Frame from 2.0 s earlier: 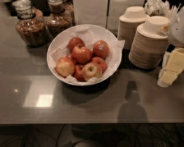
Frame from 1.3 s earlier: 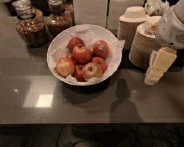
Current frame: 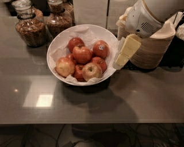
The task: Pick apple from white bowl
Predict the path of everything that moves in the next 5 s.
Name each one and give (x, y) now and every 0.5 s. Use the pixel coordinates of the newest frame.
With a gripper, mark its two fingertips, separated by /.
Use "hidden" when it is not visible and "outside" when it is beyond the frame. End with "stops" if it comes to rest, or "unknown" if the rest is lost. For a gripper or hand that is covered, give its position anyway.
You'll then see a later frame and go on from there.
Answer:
robot gripper with yellow fingers: (116, 68)/(116, 24) (112, 66)/(111, 25) (109, 66)/(109, 24) (98, 66)/(97, 27) (90, 66)/(89, 30) (86, 65)/(86, 33) (82, 62)/(83, 38) (80, 62)/(82, 41) (81, 62)/(83, 43) (83, 62)/(84, 46) (83, 62)/(85, 47)

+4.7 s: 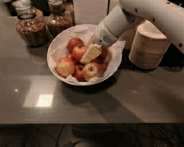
robot gripper with yellow fingers: (83, 62)/(85, 47) (83, 62)/(85, 47) (84, 62)/(85, 46) (86, 57)/(87, 45) (90, 44)/(89, 40) (90, 44)/(89, 40) (90, 45)/(88, 42) (87, 52)/(87, 43) (88, 60)/(88, 37) (89, 62)/(90, 34) (84, 58)/(85, 42)

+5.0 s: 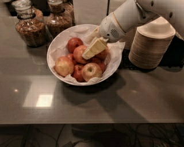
red apple with a dark bruise: (83, 55) (83, 55) (83, 55) (83, 55) (83, 55) (82, 54) (82, 54) (82, 54) (83, 51) (84, 44) (83, 35)
robot gripper with yellow fingers: (84, 58)/(85, 42) (83, 59)/(85, 42) (84, 62)/(85, 39) (82, 64)/(84, 40) (80, 63)/(82, 44) (80, 63)/(83, 45) (81, 61)/(83, 47) (81, 61)/(83, 47) (82, 58)/(84, 43) (84, 52)/(84, 36) (84, 45)/(84, 26)

